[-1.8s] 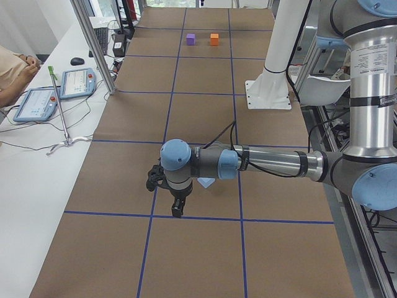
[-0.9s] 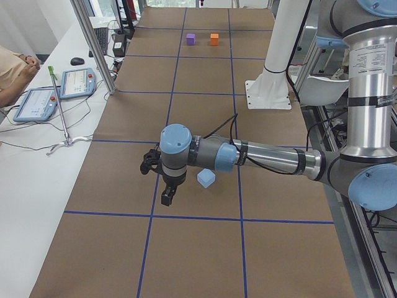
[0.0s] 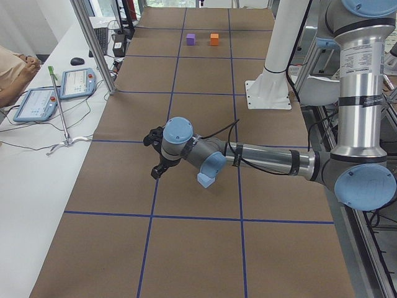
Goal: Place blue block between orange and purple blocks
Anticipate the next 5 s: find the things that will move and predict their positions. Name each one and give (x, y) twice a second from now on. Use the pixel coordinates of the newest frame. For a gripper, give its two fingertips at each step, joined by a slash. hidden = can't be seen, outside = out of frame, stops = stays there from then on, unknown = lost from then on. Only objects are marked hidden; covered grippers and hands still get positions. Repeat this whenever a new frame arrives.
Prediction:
light blue block: (206, 178) (206, 178) (206, 178) (206, 178) (203, 171) (196, 155) (192, 138) (195, 118) (197, 99) (198, 89) (198, 89)
robot's left gripper: (159, 177)/(174, 163) (184, 179)/(199, 168) (196, 181)/(210, 170) (200, 183)/(213, 172) (203, 184)/(212, 176) (199, 171)/(207, 164) (189, 136)/(195, 129) (198, 102)/(201, 95) (199, 92)/(200, 85) (199, 90)/(200, 81) (193, 84)/(197, 74)
robot's right gripper: (202, 8)/(201, 3) (202, 8)/(201, 3) (202, 8)/(201, 3) (202, 8)/(201, 3) (202, 8)/(201, 3) (202, 8)/(200, 3) (201, 8)/(200, 2) (201, 7)/(199, 2) (200, 7)/(199, 2) (198, 6)/(196, 1) (191, 8)/(190, 3)

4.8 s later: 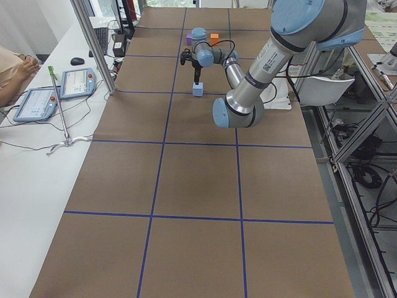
light blue block: (198, 89) hidden hidden hidden hidden (198, 89) (197, 88) (193, 85) (191, 69) (189, 43) (194, 35)
robot's left gripper: (196, 85)/(199, 75) (184, 90)/(190, 80) (153, 104)/(165, 94) (144, 137)/(154, 124) (141, 185)/(154, 169) (148, 203)/(161, 184) (152, 206)/(165, 187) (160, 213)/(171, 193) (163, 216)/(168, 194) stops
robot's right gripper: (194, 6)/(193, 1) (188, 14)/(188, 10) (186, 40)/(188, 35) (190, 60)/(192, 54) (195, 76)/(197, 69) (198, 88)/(200, 80) (198, 93)/(199, 84) (195, 92)/(196, 86) (185, 74)/(186, 69) (187, 47)/(188, 42) (197, 34)/(197, 30)

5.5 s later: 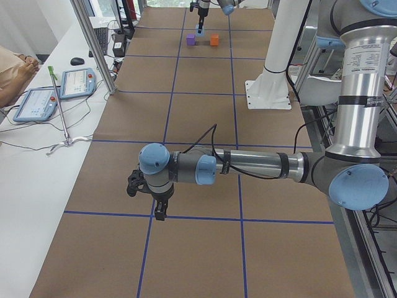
light blue block: (200, 30) (201, 34) (203, 38) stops
robot's right gripper: (200, 35)/(200, 31) (201, 39)/(202, 35) (203, 42)/(203, 38) (202, 43)/(202, 39) (203, 44)/(203, 38) (199, 33)/(199, 28) (201, 15)/(199, 9) (203, 10)/(202, 4) stops

